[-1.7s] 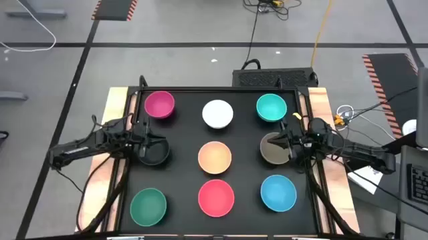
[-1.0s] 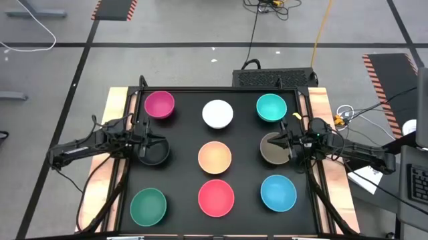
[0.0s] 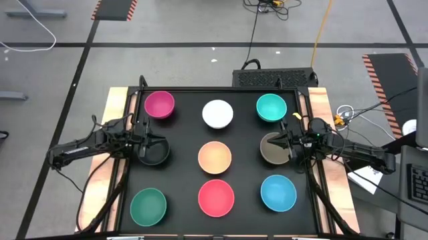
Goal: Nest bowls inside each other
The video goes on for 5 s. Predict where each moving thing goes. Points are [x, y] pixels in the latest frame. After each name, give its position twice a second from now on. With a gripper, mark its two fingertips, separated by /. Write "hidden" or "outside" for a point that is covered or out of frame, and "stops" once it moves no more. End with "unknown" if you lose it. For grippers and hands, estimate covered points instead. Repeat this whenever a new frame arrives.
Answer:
left gripper: [166, 139]/[166, 137] [166, 139]/[166, 137] [166, 139]/[166, 137] [166, 139]/[166, 137] [166, 139]/[166, 137] [166, 139]/[166, 137] [166, 139]/[166, 137] [165, 138]/[165, 136] [165, 137]/[165, 135] [161, 134]/[161, 132] [158, 130]/[158, 128]
right gripper: [267, 141]/[267, 139] [267, 141]/[267, 139] [267, 141]/[267, 139] [267, 141]/[267, 139] [267, 141]/[267, 139] [267, 141]/[267, 139] [267, 141]/[267, 139] [267, 141]/[267, 139] [267, 141]/[267, 139] [272, 138]/[272, 136] [275, 136]/[275, 134]

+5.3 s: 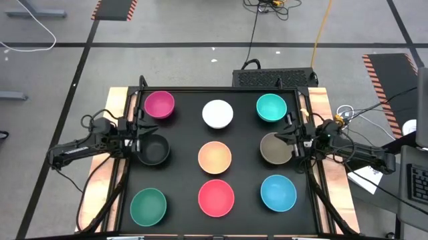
right gripper: [274, 136]/[274, 134] [267, 121]/[269, 117] [267, 107]/[271, 101] [267, 103]/[273, 96] [271, 106]/[277, 98] [270, 109]/[276, 100] [268, 112]/[274, 102] [267, 114]/[273, 105] [265, 117]/[271, 108] [263, 118]/[269, 109] [262, 118]/[267, 110]

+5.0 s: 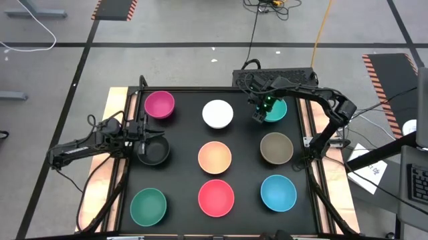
turquoise bowl: [272, 107] [272, 107] [271, 104] [265, 97] [255, 101] [242, 111] [228, 123] [222, 132] [218, 140] [216, 148] [214, 150]
right gripper: [262, 118]/[267, 110] [263, 117]/[266, 113] [263, 115]/[265, 112] [260, 109]/[261, 106] [253, 114]/[254, 111] [245, 125]/[245, 121] [235, 136]/[235, 133] [230, 145]/[230, 142] [227, 154]/[226, 150] [224, 161]/[224, 158] [222, 164]/[221, 160]

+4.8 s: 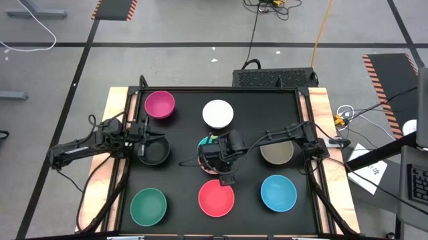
left gripper: [165, 136]/[165, 134] [166, 136]/[166, 134] [166, 136]/[166, 134] [166, 137]/[166, 135] [165, 132]/[165, 129] [162, 119]/[161, 116] [160, 113]/[160, 110] [162, 111]/[161, 107] [161, 107]/[159, 102] [158, 112]/[157, 104] [157, 115]/[155, 105]
right gripper: [223, 163]/[222, 160] [221, 164]/[221, 160] [220, 163]/[219, 155] [219, 163]/[217, 150] [221, 159]/[219, 144] [230, 149]/[228, 134] [240, 142]/[240, 129] [249, 142]/[249, 130] [251, 143]/[251, 132] stops

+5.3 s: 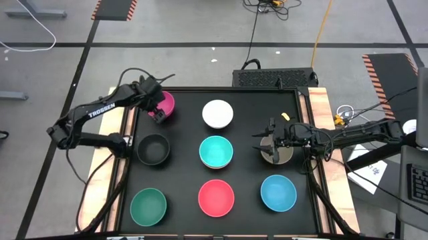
magenta bowl: [159, 105] [159, 105] [159, 105] [157, 103] [160, 100] [175, 103] [195, 117] [209, 137] [213, 147] [216, 147] [217, 148]
left gripper: [157, 116]/[155, 105] [157, 117]/[154, 107] [160, 118]/[157, 109] [158, 115]/[157, 111] [160, 112]/[159, 109] [172, 117]/[172, 113] [190, 132]/[191, 129] [201, 151]/[203, 147] [205, 161]/[206, 157] [208, 161]/[209, 158] [209, 162]/[211, 159]

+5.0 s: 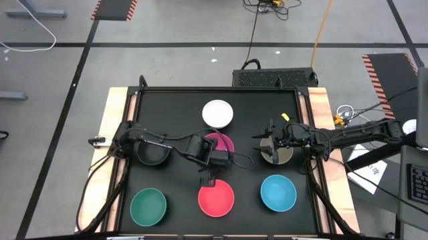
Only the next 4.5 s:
left gripper: [209, 162]/[211, 159] [211, 161]/[212, 158] [212, 164]/[213, 160] [212, 166]/[215, 157] [214, 158]/[215, 141] [198, 143]/[195, 125] [193, 143]/[193, 127] [183, 134]/[184, 120] [176, 135]/[176, 121] [176, 135]/[176, 121]
right gripper: [251, 148]/[251, 137] [251, 149]/[251, 138] [251, 149]/[251, 138] [251, 149]/[251, 138] [251, 149]/[251, 138] [252, 148]/[252, 138] [252, 147]/[252, 136] [254, 143]/[255, 132] [263, 133]/[266, 123] [268, 145]/[265, 133]

